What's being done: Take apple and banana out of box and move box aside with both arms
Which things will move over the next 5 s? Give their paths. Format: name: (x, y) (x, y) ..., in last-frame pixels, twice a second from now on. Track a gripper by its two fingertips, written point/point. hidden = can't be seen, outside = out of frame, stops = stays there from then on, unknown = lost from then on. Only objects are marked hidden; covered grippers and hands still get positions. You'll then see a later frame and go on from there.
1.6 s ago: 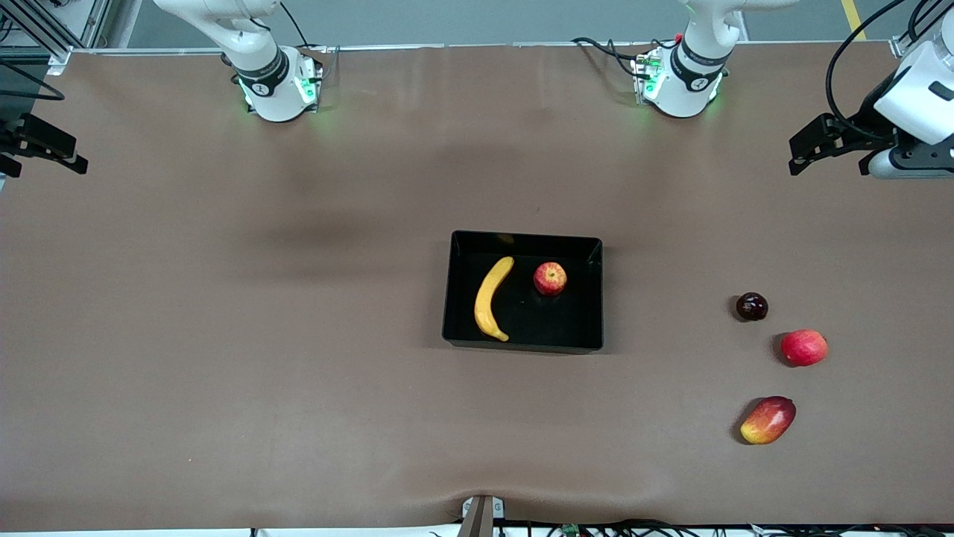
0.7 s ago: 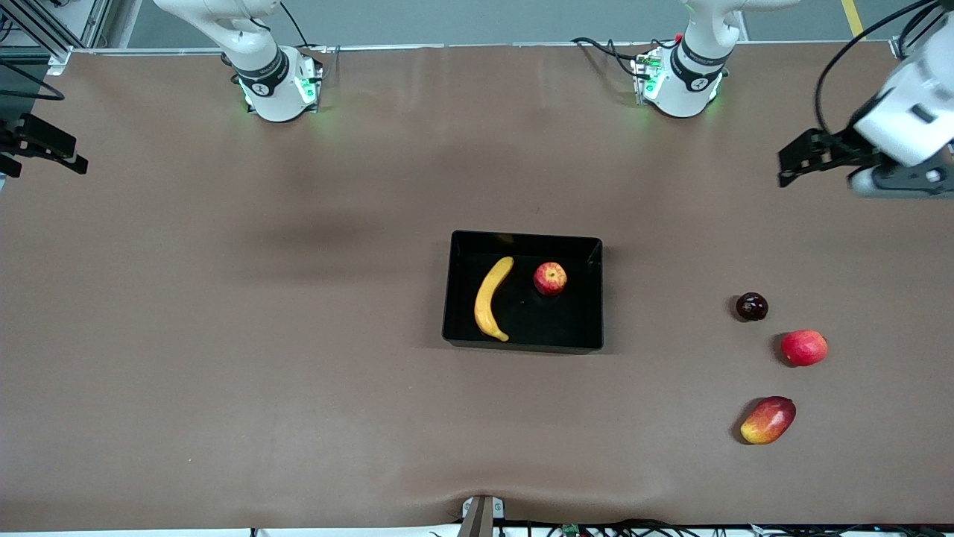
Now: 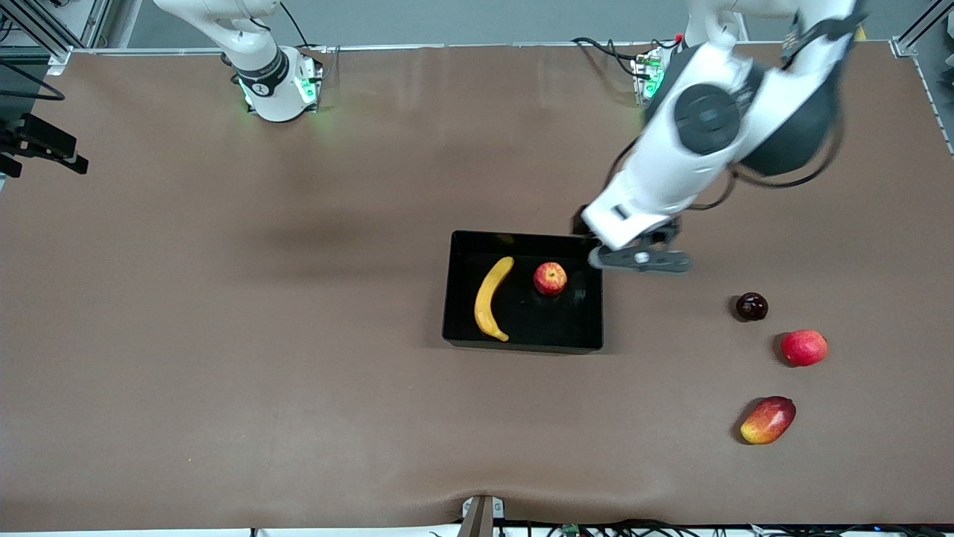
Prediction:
red-yellow apple: (550, 277) hidden hidden hidden hidden (581, 301) (689, 333) (718, 349) (743, 363) stops
robot's left gripper: (587, 239)/(639, 245) (526, 260)/(572, 262) (537, 270)/(579, 271) (531, 277)/(570, 275) (531, 283)/(561, 282) (563, 301)/(598, 298) (672, 331)/(711, 332) (724, 348)/(759, 348) (729, 366)/(761, 364) (729, 366)/(762, 364) (732, 373)/(777, 372)

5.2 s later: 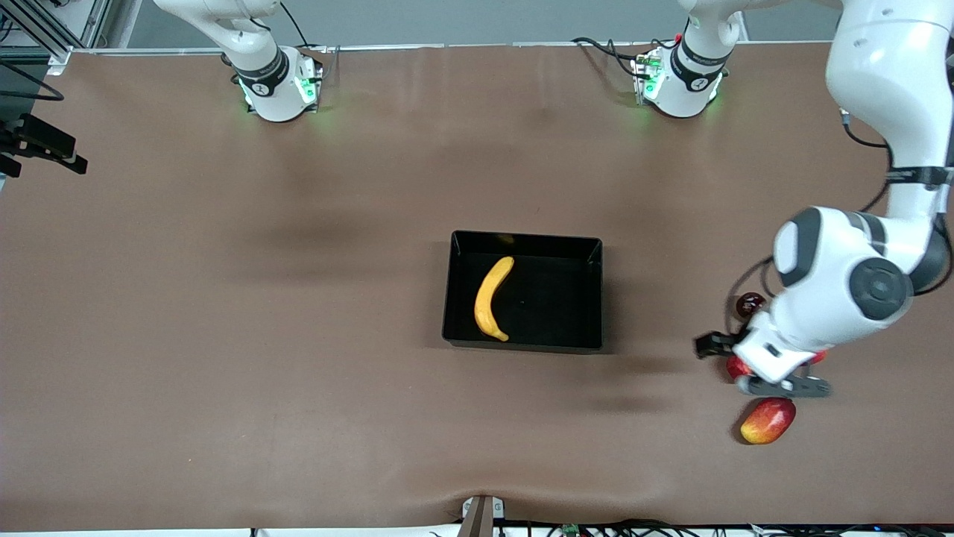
yellow banana: (490, 298) (490, 298) (490, 298) (490, 298) (496, 297) (513, 309) (602, 344) (688, 360) (703, 364) (708, 371) (705, 374)
robot's left gripper: (698, 355)/(745, 357) (547, 302)/(592, 304) (481, 288)/(521, 295) (468, 289)/(507, 294) (476, 296)/(495, 298) (488, 309)/(504, 310) (576, 347)/(594, 346) (671, 364)/(689, 365) (678, 364)/(694, 366) (692, 373)/(707, 375) (684, 374)/(700, 376)
robot's right gripper: (21, 171)/(83, 168) (21, 171)/(83, 168) (21, 171)/(83, 168) (21, 171)/(83, 168) (25, 174)/(86, 171) (52, 196)/(110, 192) (100, 219)/(151, 213) (199, 250)/(248, 248) (325, 262)/(372, 268) (387, 276)/(430, 281) (426, 286)/(463, 289)

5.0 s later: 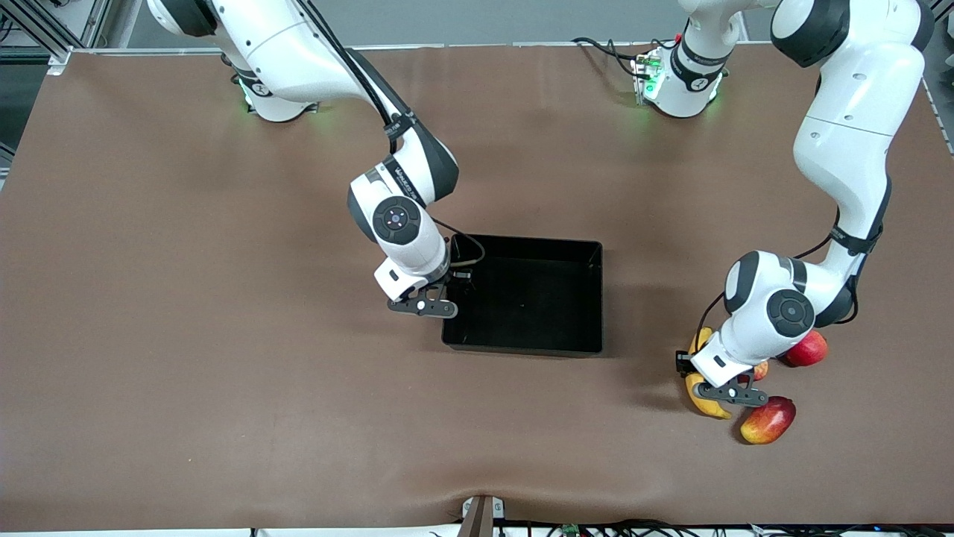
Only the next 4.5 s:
black box: (523, 294) (517, 294) (489, 306) (395, 305) (263, 287) (215, 279) stops
robot's left gripper: (684, 374)/(699, 377) (678, 379)/(701, 383) (674, 369)/(718, 377) (726, 344)/(776, 347) (806, 295)/(863, 292) (835, 240)/(900, 235) (820, 204)/(887, 201) (814, 180)/(880, 177) (817, 172)/(883, 169) (809, 173)/(874, 171)
robot's right gripper: (427, 286)/(464, 289) (441, 293)/(447, 294) (430, 300)/(433, 300) (326, 296)/(328, 297) (169, 287)/(171, 286) (136, 287)/(138, 287) (144, 285)/(151, 284) (98, 321)/(134, 315) (72, 352)/(127, 334) (71, 261)/(131, 253)

